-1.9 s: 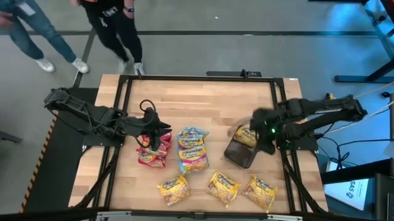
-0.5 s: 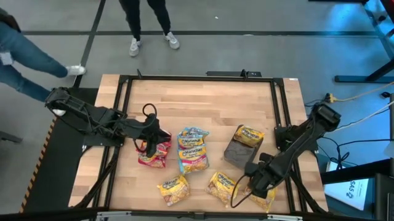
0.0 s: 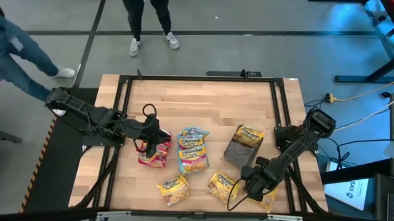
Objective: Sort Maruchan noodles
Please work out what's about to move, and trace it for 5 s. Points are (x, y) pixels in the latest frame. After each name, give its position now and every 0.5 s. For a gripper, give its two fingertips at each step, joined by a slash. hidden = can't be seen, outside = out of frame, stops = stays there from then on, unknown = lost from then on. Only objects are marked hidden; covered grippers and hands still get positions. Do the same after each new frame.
yellow noodle packet: (260, 193) (260, 193) (260, 194) hidden hidden hidden (252, 176) (237, 163) (240, 156) (244, 148) (248, 142)
robot's right gripper: (255, 184)/(257, 177) (252, 185)/(253, 178) (254, 184)/(255, 181) (257, 182)/(257, 182) (259, 178)/(259, 178) (264, 168)/(264, 168) (255, 168)/(255, 168) (241, 156)/(241, 156) (240, 140)/(240, 140) (254, 140)/(254, 140) (258, 137)/(258, 137)

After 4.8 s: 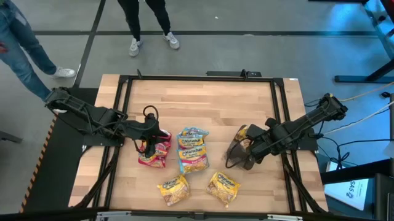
yellow noodle packet: (246, 143) (252, 142) (257, 141) (256, 143) (256, 144) (255, 145) (255, 145) (255, 145) (255, 145) (256, 147) (254, 150)
yellow noodle packet: (249, 136) hidden hidden hidden (257, 138) stops
dark plastic tray: (243, 147) (245, 148) (247, 149) (248, 150) (249, 150) stops
robot's right gripper: (258, 140)/(258, 140) (257, 135)/(257, 135) (255, 139)/(255, 139) (251, 141)/(251, 141) (250, 142)/(250, 142) (249, 140)/(251, 136) (246, 140)/(249, 133) (237, 142)/(238, 140) (240, 139)/(240, 139) (244, 141)/(245, 141) (241, 139)/(241, 139)

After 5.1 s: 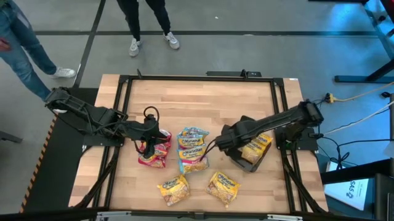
yellow noodle packet: (259, 139) (258, 139) (257, 139) (257, 139) (258, 139) (258, 139) (258, 139) (259, 141) (261, 143) (262, 145) (262, 146)
robot's right gripper: (241, 137)/(241, 137) (244, 138)/(244, 138) (249, 155)/(249, 155) (235, 182)/(235, 181) (236, 198)/(237, 192) (232, 193)/(235, 183) (231, 191)/(234, 182) (232, 188)/(236, 180) (233, 191)/(237, 182) (234, 191)/(236, 186) (234, 189)/(234, 189)

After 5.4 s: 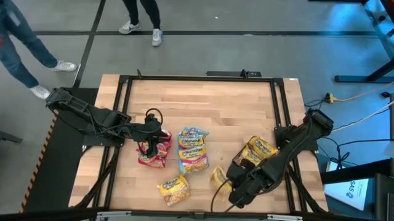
yellow noodle packet: (222, 182) (237, 171) (244, 165) (244, 163) (247, 161) stops
robot's right gripper: (231, 185)/(231, 185) (247, 162)/(247, 162) (256, 165)/(256, 165) (256, 163)/(256, 163) (266, 162)/(266, 162) (259, 158)/(259, 158) (263, 159)/(263, 159) (267, 162)/(270, 159) (254, 169)/(259, 163) (242, 173)/(245, 168) (236, 175)/(241, 168)

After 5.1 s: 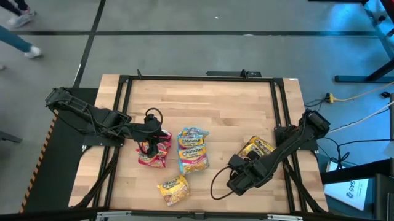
yellow noodle packet: (254, 155) (254, 155) (252, 153) (248, 149) (243, 146) stops
yellow noodle packet: (249, 160) (249, 160) (248, 158) (246, 155) (243, 153) stops
yellow noodle packet: (260, 147) (260, 147) (257, 146) (251, 142) (244, 139) (241, 137) stops
dark plastic tray: (254, 158) (253, 158) (251, 157) (247, 154) (243, 151) stops
robot's left gripper: (168, 136)/(169, 140) (168, 137)/(169, 140) (168, 137)/(169, 140) (168, 137)/(169, 140) (168, 137)/(169, 140) (168, 137)/(169, 140) (168, 137)/(169, 140) (166, 140)/(167, 143) (142, 156)/(141, 159) (134, 163)/(133, 166) (134, 162)/(132, 165)
robot's right gripper: (236, 174)/(240, 168) (234, 170)/(236, 168) (236, 170)/(236, 170) (237, 170)/(237, 170) (236, 169)/(236, 169) (236, 170)/(236, 169) (227, 179)/(227, 172) (198, 185)/(199, 179) (185, 194)/(187, 189) (183, 189)/(187, 185) (179, 187)/(184, 183)

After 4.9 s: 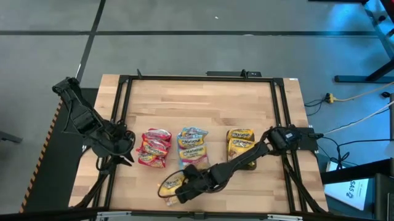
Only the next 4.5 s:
yellow noodle packet: (174, 190) (174, 192) (175, 190) (175, 190) (175, 190) (175, 191) (175, 192) (172, 192) (176, 178) (196, 155)
robot's right gripper: (182, 189)/(187, 185) (184, 194)/(189, 190) (187, 204)/(192, 200) (188, 200)/(193, 197) (186, 194)/(192, 191) (186, 195)/(192, 192) (187, 194)/(187, 194) (181, 198)/(181, 198) (178, 182)/(178, 182) (204, 161)/(204, 161)

